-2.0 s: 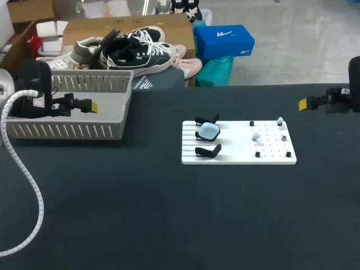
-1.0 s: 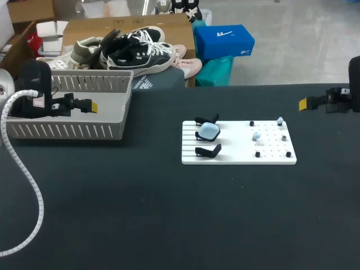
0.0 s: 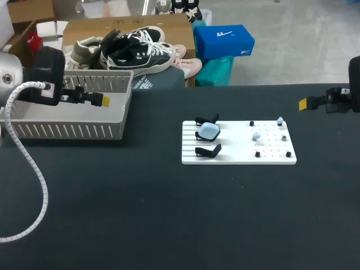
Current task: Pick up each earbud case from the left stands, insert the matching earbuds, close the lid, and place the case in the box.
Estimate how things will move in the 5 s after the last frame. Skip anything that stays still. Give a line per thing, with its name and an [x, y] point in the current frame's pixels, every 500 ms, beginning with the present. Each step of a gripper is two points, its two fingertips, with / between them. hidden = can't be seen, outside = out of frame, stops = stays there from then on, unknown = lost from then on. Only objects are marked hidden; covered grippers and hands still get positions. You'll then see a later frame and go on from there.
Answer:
robot's left gripper: [84, 100]/[107, 103] [117, 80]/[132, 95] [142, 86]/[145, 109] [163, 100]/[163, 122] [175, 109]/[177, 131] [184, 116]/[186, 134] [191, 120]/[193, 134] [197, 124]/[198, 136] [200, 125]/[202, 136] [204, 126]/[206, 136] [205, 128]/[206, 134]

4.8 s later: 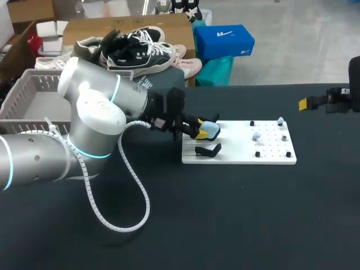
light blue earbud case: [209, 130] [206, 122] [207, 122] [207, 123] [206, 124] [217, 129] [226, 127] stops
robot's left gripper: [206, 128]/[206, 134] [204, 122]/[205, 128] [206, 118]/[206, 125] [203, 121]/[204, 129] [203, 122]/[204, 130] [214, 127]/[214, 135] [224, 125]/[225, 133] [227, 126]/[227, 133] stops
robot's right gripper: [301, 107]/[326, 109] [301, 107]/[326, 109] [301, 107]/[326, 109] [301, 107]/[326, 109] [301, 107]/[326, 109] [300, 111]/[325, 113] [290, 121]/[313, 119] [269, 135]/[291, 129] [247, 138]/[270, 131] [235, 136]/[258, 130] [233, 135]/[256, 129]

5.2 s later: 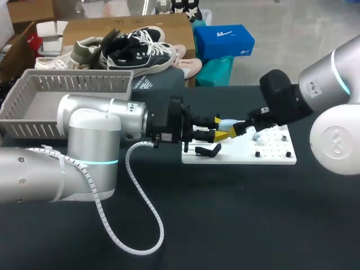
robot's right gripper: [232, 134]/[255, 128] [232, 133]/[256, 127] [232, 131]/[256, 125] [233, 122]/[257, 115] [266, 111]/[291, 100] [274, 121]/[302, 106] [271, 124]/[299, 109] [276, 123]/[289, 117] [274, 122]/[285, 117] [277, 122]/[286, 118] [279, 123]/[286, 120]

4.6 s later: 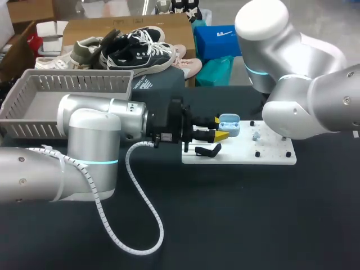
light blue earbud: hidden hidden hidden hidden [274, 104] [260, 107] [252, 111] [244, 115] [242, 118] stops
robot's right gripper: [278, 122]/[286, 119] [279, 123]/[286, 120] [280, 122]/[285, 120] [282, 114]/[287, 112] [274, 106]/[280, 104] [249, 114]/[255, 113] [232, 125]/[238, 122] [230, 123]/[236, 121] [242, 122]/[248, 121] stops

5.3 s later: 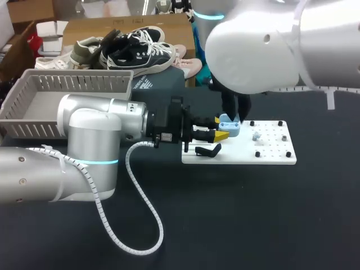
light blue earbud case: [229, 126] [229, 126] [229, 126] [229, 126] [229, 126] [229, 126] [229, 125] [219, 124] [209, 127] stops
light blue earbud: [237, 119] [231, 119] [232, 120] [232, 121] [231, 122] [233, 125] [234, 124] [224, 124] [214, 127] stops
robot's left gripper: [227, 126]/[227, 134] [227, 126]/[227, 134] [227, 126]/[227, 134] [227, 126]/[227, 134] [227, 126]/[227, 134] [227, 126]/[227, 134] [227, 125]/[227, 133] [218, 124]/[218, 132] [204, 128]/[205, 136] stops
robot's right gripper: [237, 119]/[242, 120] [231, 120]/[237, 121] [231, 121]/[237, 122] [232, 121]/[238, 122] [233, 124]/[237, 125] [222, 120]/[236, 122] [234, 110]/[253, 115] [254, 116]/[273, 122] [259, 128]/[277, 135] [252, 131]/[268, 137] [249, 133]/[264, 139]

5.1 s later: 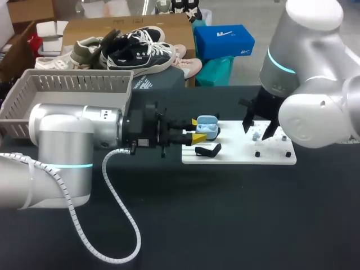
light blue earbud: [256, 136] [256, 136] [256, 136] [256, 136] [256, 136] [256, 136] [256, 136] [256, 136] [259, 130] [258, 117] [245, 106]
robot's right gripper: [249, 132]/[263, 138] [251, 136]/[265, 142] [250, 135]/[263, 141] [250, 134]/[262, 139] [252, 134]/[263, 139] [253, 136]/[261, 140] [254, 136]/[261, 139] [255, 136]/[260, 139] [259, 130]/[264, 132] [259, 119]/[265, 121] [228, 106]/[235, 106]

